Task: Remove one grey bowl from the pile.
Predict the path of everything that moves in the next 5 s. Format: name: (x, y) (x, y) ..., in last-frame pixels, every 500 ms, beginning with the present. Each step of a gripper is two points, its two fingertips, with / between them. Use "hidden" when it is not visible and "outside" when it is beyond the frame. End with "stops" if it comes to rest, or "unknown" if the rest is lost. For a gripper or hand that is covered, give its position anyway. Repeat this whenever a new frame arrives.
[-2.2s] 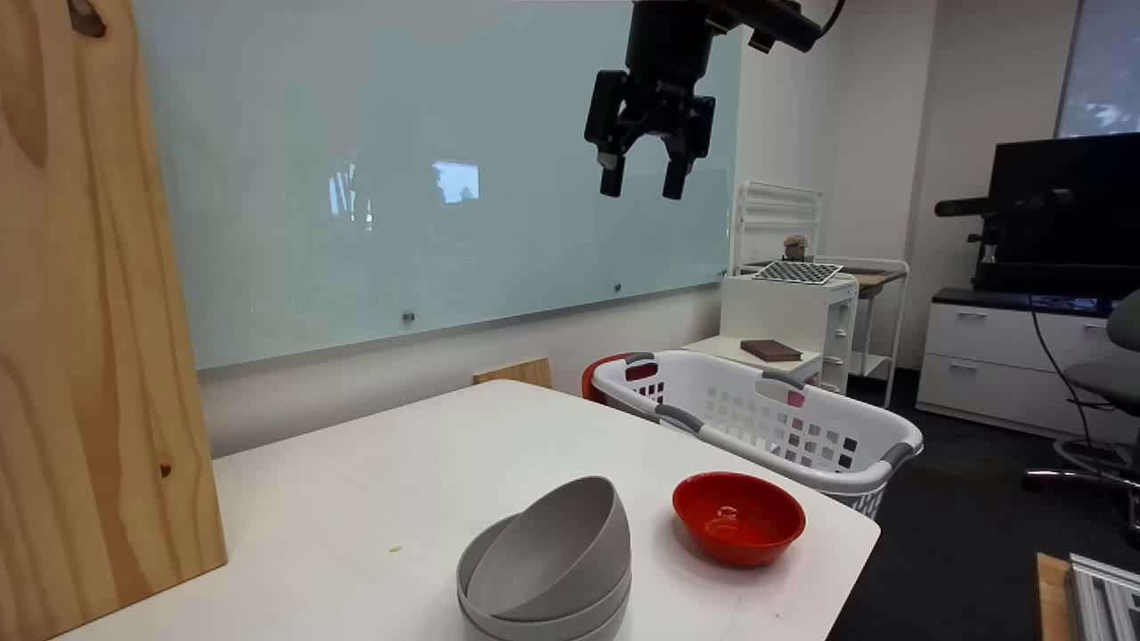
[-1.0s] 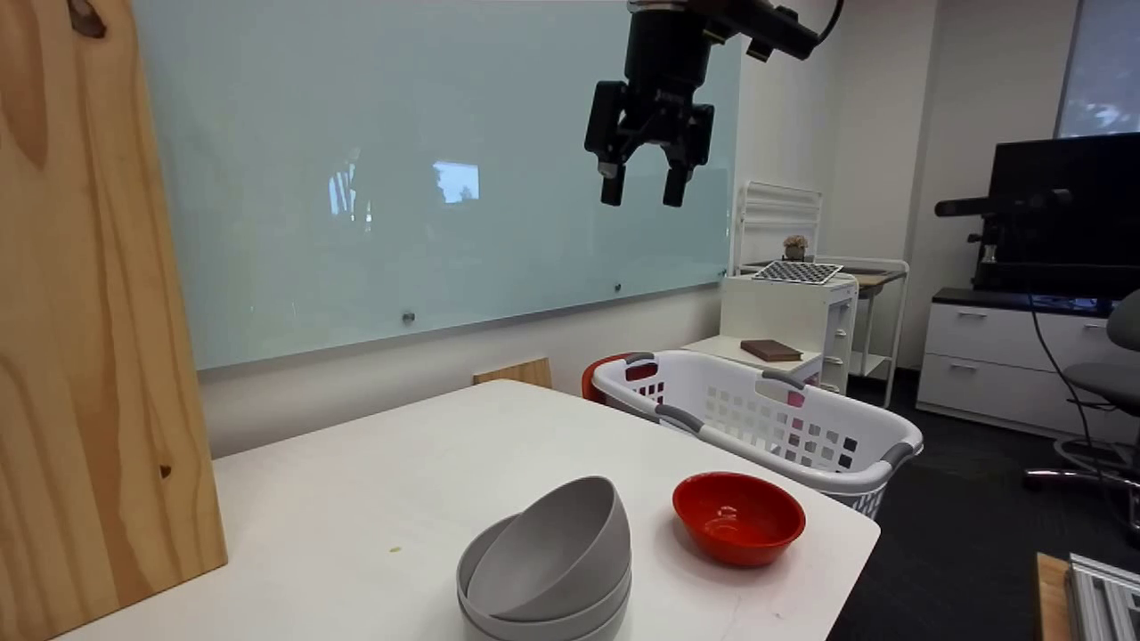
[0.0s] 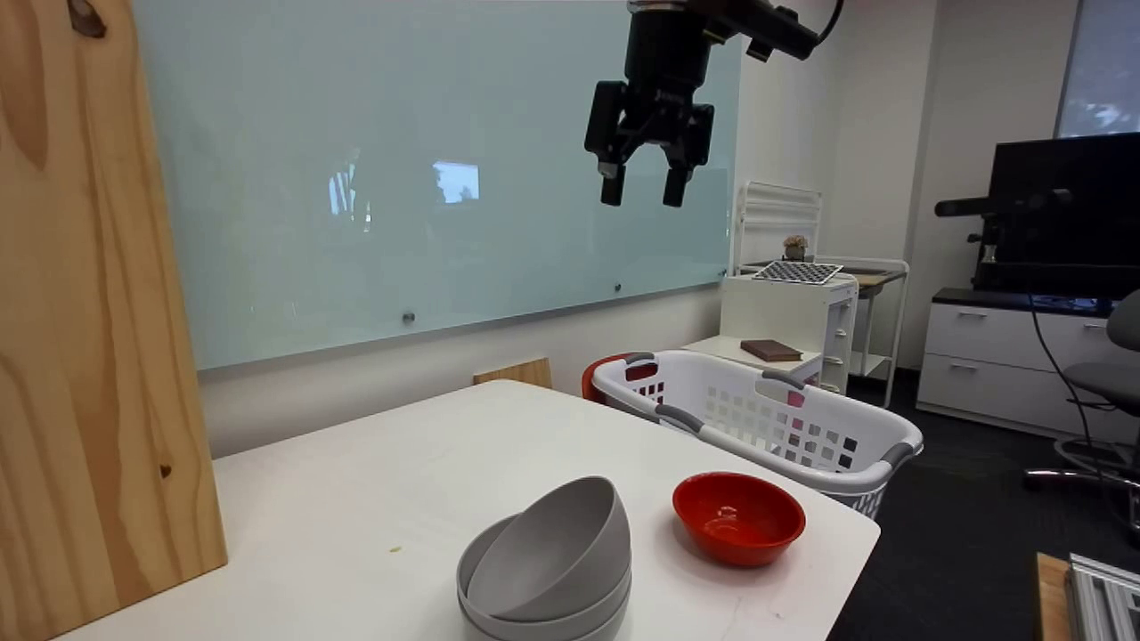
grey bowl: (552, 550) (552, 550) (552, 550) (552, 550) (552, 550) (552, 550) (552, 550) (551, 552) (538, 560) (497, 583) (453, 599)
grey bowl: (543, 582) (543, 582) (543, 582) (543, 582) (543, 582) (543, 582) (543, 582) (542, 583) (530, 587) (490, 596) (458, 611)
grey bowl: (543, 604) (543, 604) (543, 604) (543, 604) (543, 604) (543, 604) (543, 604) (542, 604) (530, 608) (490, 617) (465, 623)
gripper: (668, 202)/(612, 201) (668, 202)/(612, 201) (665, 208)/(609, 206) (651, 276)/(596, 278) (656, 335)/(597, 332) (697, 384)/(640, 388) (678, 407)/(622, 414) (624, 447)/(561, 456) (596, 493)/(520, 508) (579, 521)/(499, 544) (541, 546)/(512, 555)

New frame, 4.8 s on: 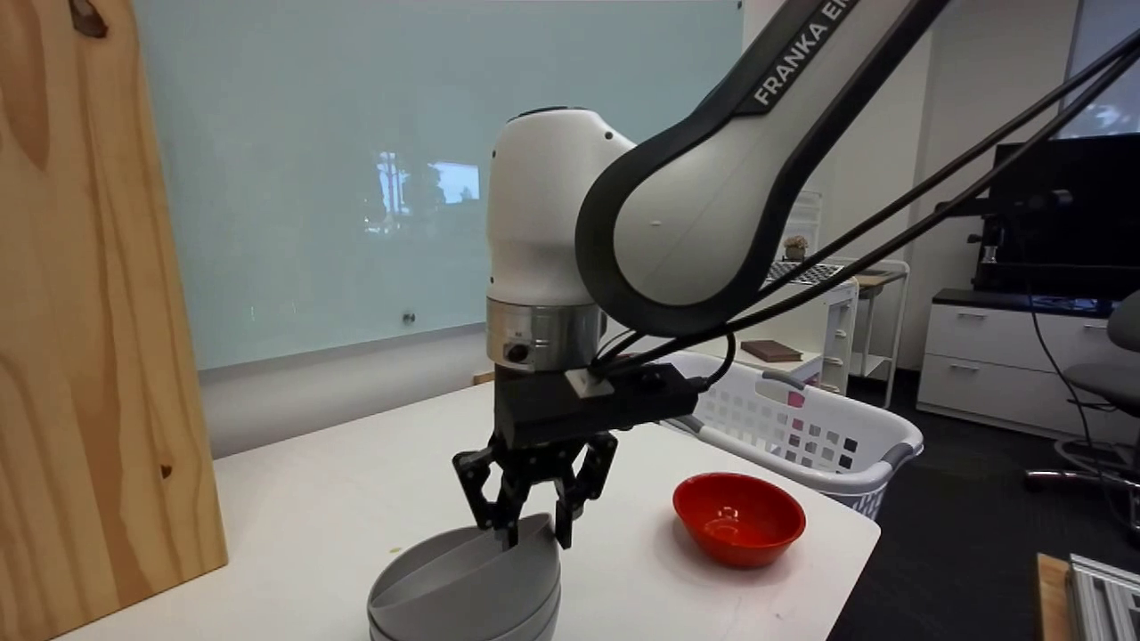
grey bowl: (472, 595) (424, 606) (424, 620) (386, 625) (359, 565) (373, 453) (437, 390) (502, 400) (573, 424) (577, 436) (557, 453)
grey bowl: (465, 602) (446, 625) (443, 632) (427, 636) (417, 637) stops
gripper: (558, 538)/(506, 554) (521, 553)/(517, 554) (527, 570)/(522, 571) (498, 568)/(493, 570) (443, 530)/(438, 532) (453, 411)/(449, 412) (511, 362)/(508, 362) (566, 376)/(564, 377) (626, 395)/(624, 396) (627, 399)/(625, 400) (599, 419)/(596, 420)

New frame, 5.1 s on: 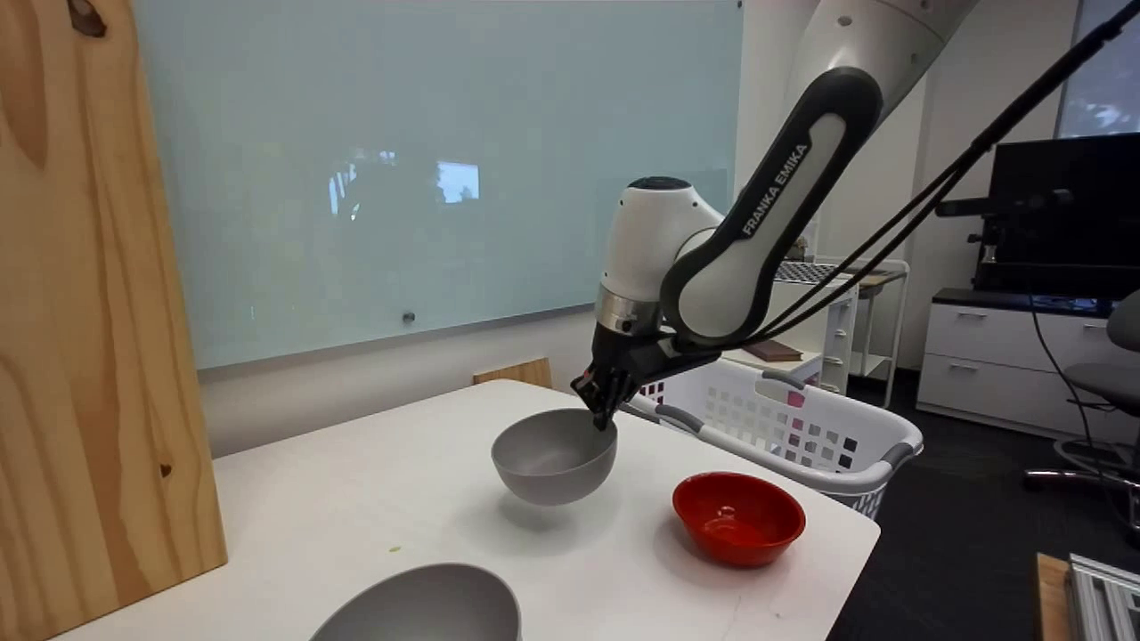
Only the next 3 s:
grey bowl: (554, 456) (561, 469) (567, 483) (572, 491) stops
gripper: (600, 425)/(598, 426) (615, 464)/(610, 467) (622, 454)/(594, 472) (608, 395)/(566, 422) (636, 349)/(584, 372) (644, 332)/(591, 351) unknown

